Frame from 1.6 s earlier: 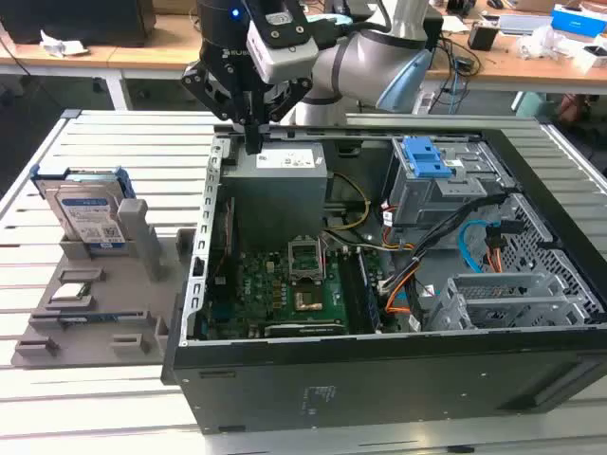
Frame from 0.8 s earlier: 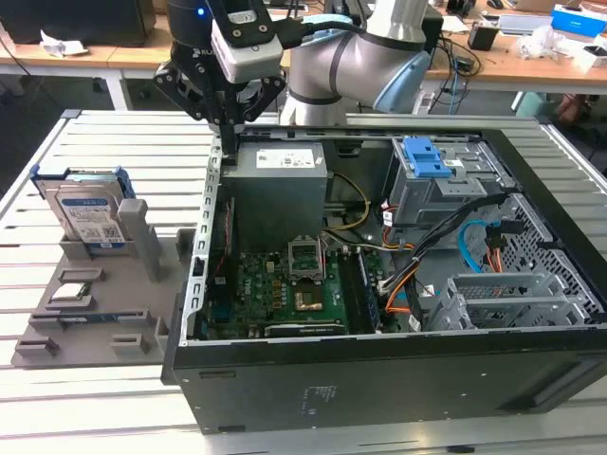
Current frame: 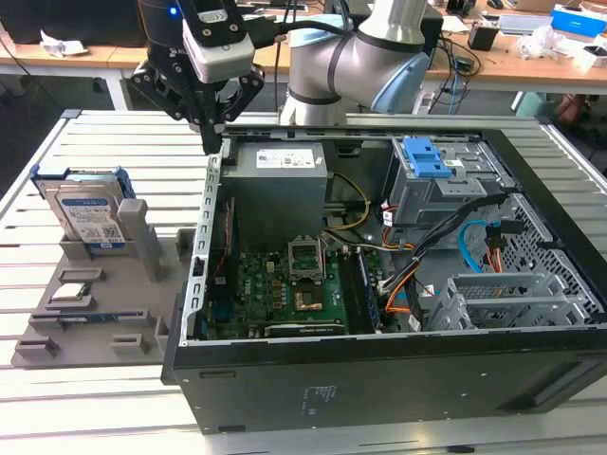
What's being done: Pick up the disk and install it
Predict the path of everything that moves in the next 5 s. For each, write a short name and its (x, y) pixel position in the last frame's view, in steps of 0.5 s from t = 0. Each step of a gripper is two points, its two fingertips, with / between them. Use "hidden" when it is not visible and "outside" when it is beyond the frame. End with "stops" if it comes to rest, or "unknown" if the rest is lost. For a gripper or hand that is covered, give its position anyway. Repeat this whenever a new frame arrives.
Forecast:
black robot gripper: (208, 154)/(215, 153) (200, 154)/(208, 153) (192, 154)/(200, 153) (185, 154)/(192, 153) (177, 154)/(184, 153) (168, 154)/(175, 153) (161, 154)/(169, 153) (154, 154)/(162, 153) (144, 154)/(152, 153) (134, 154)/(142, 153) (124, 154)/(132, 153)

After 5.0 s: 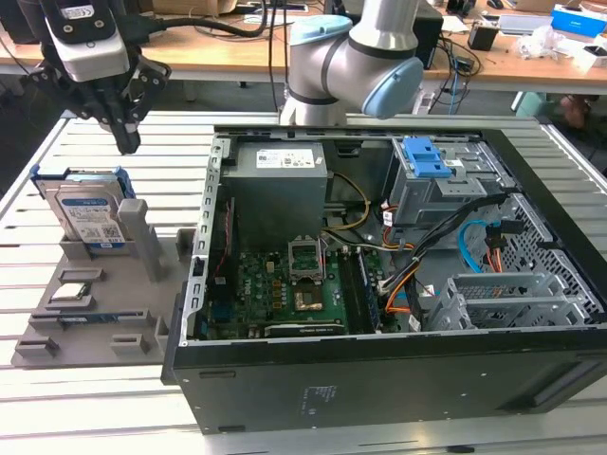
black robot gripper: (124, 154)/(132, 153) (117, 154)/(125, 153) (110, 154)/(118, 153) (102, 154)/(110, 153) (94, 154)/(101, 153) (88, 154)/(96, 153) (82, 154)/(90, 153) (71, 154)/(79, 153) (62, 154)/(69, 153) (52, 154)/(59, 153) (41, 154)/(49, 153)

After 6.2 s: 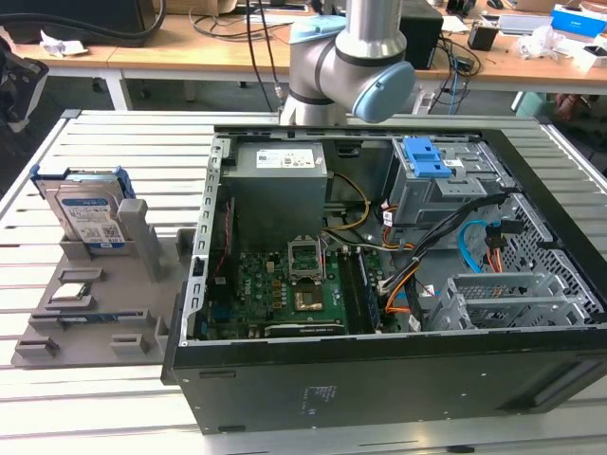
black robot gripper: (17, 154)/(25, 153) (10, 154)/(17, 152) (2, 154)/(9, 152) stops

